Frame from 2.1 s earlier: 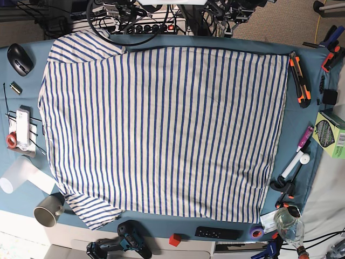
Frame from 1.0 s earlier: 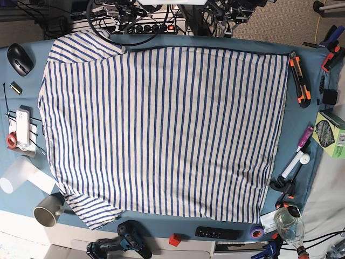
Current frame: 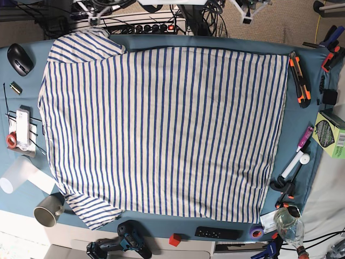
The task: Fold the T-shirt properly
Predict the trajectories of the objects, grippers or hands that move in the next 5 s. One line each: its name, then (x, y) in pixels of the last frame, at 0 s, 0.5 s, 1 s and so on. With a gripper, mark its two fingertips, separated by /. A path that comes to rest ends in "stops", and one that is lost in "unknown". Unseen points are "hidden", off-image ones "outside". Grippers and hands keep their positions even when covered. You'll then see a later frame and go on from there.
robot's left gripper: (238, 7)/(237, 7) (228, 2)/(228, 2) outside (214, 7)/(213, 7) (214, 9)/(213, 8) (218, 9)/(216, 8) (217, 10)/(216, 9) (218, 16)/(216, 15) (218, 16)/(216, 15) (218, 21)/(216, 19) (218, 21)/(216, 19)
robot's right gripper: (103, 8)/(103, 8) (88, 5)/(88, 5) (96, 29)/(95, 29) (64, 67)/(64, 67) (63, 59)/(63, 59) (66, 51)/(66, 51) (50, 52)/(48, 49) (41, 59)/(38, 54) (57, 56)/(56, 52) (63, 50)/(61, 47) (70, 52)/(67, 50)

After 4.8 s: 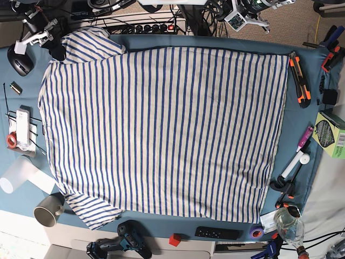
blue-striped white T-shirt: (158, 129) (158, 129) (158, 129) (158, 129) (158, 129) (158, 129) (158, 129) (158, 129) (159, 126) (159, 121) (160, 117)
orange and black utility knife: (300, 79) (300, 79) (300, 79) (300, 79) (299, 80) (305, 81) (308, 82) stops
robot's left gripper: (218, 21)/(216, 19) (218, 21)/(217, 20) (266, 76)/(256, 68) (282, 82)/(273, 77) (287, 89)/(279, 86) (298, 88)/(290, 85) (288, 75)/(280, 72) (280, 71)/(274, 68) (276, 67)/(275, 66) (274, 63)/(273, 63) (280, 47)/(279, 46)
robot's right gripper: (70, 52)/(67, 49) (70, 49)/(69, 49) (70, 49)/(70, 49) (70, 49)/(70, 49) (70, 49)/(70, 49) (70, 49)/(70, 49) (70, 49)/(70, 49) (70, 50)/(70, 50) (71, 51)/(70, 51) (73, 39)/(73, 39) (63, 26)/(63, 26)

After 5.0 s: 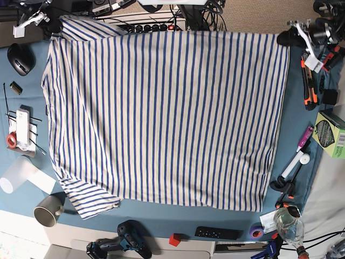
blue-striped white T-shirt: (160, 117) (159, 111) (158, 106) (157, 105) (158, 108) (159, 115) (157, 129) (157, 129) (157, 129) (157, 132) (157, 136)
small black and gold battery: (16, 88) (16, 88) (16, 88) (16, 88) (16, 88) (16, 88) (15, 90) (13, 97) stops
robot's left gripper: (280, 47)/(279, 46) (272, 25)/(271, 25) (272, 23)/(271, 23) (267, 27)/(266, 27) (266, 60)/(266, 59) (260, 83)/(259, 82) (269, 100)/(268, 99) (270, 100)/(269, 100) (270, 100)/(269, 100) (276, 101)/(275, 101) (274, 119)/(273, 119)
robot's right gripper: (63, 26)/(63, 26) (62, 21)/(62, 20) (55, 14)/(55, 13) (54, 13)/(54, 13) (51, 54)/(51, 54) (75, 85)/(74, 85) (63, 100)/(62, 100) (70, 100)/(69, 100) (64, 101)/(63, 101) (61, 117)/(60, 117) (63, 120)/(63, 120)

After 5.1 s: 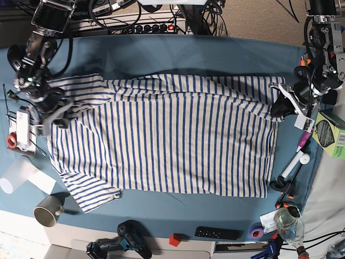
robot's left gripper: (274, 119)/(273, 118) (279, 119)/(278, 118) (287, 122)/(286, 121) (279, 114)/(278, 113) (288, 90)/(287, 89) (290, 79)/(289, 79) (288, 96)/(288, 95) (273, 106)/(272, 105) (275, 108)/(274, 107) (276, 109)/(275, 109) (278, 109)/(277, 109)
robot's right gripper: (69, 121)/(68, 121) (55, 123)/(54, 123) (53, 123)/(52, 123) (57, 116)/(56, 116) (60, 101)/(59, 101) (32, 82)/(31, 82) (29, 91)/(28, 91) (52, 99)/(51, 99) (56, 108)/(55, 108) (55, 110)/(54, 110) (52, 123)/(51, 123)

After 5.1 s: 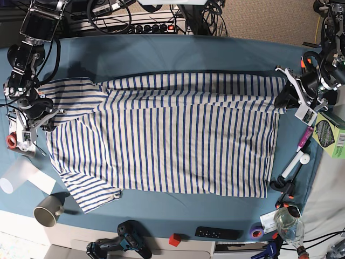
robot's left gripper: (278, 109)/(277, 109) (278, 109)/(277, 109) (291, 115)/(276, 106) (291, 114)/(277, 104) (291, 114)/(276, 104) (291, 113)/(276, 104) (290, 92)/(275, 86) (285, 85)/(271, 82) (269, 79)/(266, 78) (274, 81)/(264, 78) (281, 86)/(271, 84)
robot's right gripper: (52, 123)/(51, 123) (52, 123)/(51, 123) (55, 122)/(43, 121) (28, 110)/(20, 104) (55, 90)/(50, 83) (62, 94)/(56, 88) (60, 91)/(60, 90) (61, 90)/(60, 89) (62, 89)/(61, 89) (57, 89)/(56, 89) (57, 89)/(56, 89)

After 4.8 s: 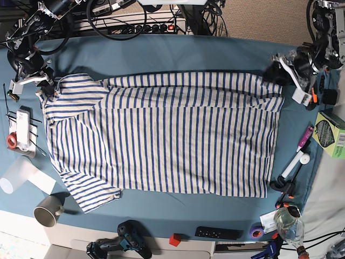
blue-striped white T-shirt: (158, 135) (158, 135) (158, 135) (158, 131) (159, 126) (159, 120) (160, 115) (159, 111) stops
robot's left gripper: (277, 84)/(266, 81) (283, 87)/(272, 85) (277, 85)/(276, 85) (283, 77)/(282, 77) (283, 72)/(282, 72) (280, 64)/(279, 64) (288, 61)/(287, 60) (287, 57)/(286, 57) (287, 56)/(286, 55) (291, 59)/(281, 56) (305, 62)/(295, 59)
robot's right gripper: (57, 89)/(56, 89) (57, 89)/(56, 89) (58, 89)/(57, 89) (56, 77)/(55, 77) (57, 67)/(56, 66) (57, 63)/(56, 63) (49, 65)/(48, 64) (50, 57)/(49, 56) (51, 53)/(50, 53) (53, 53)/(48, 52) (45, 59)/(38, 57)

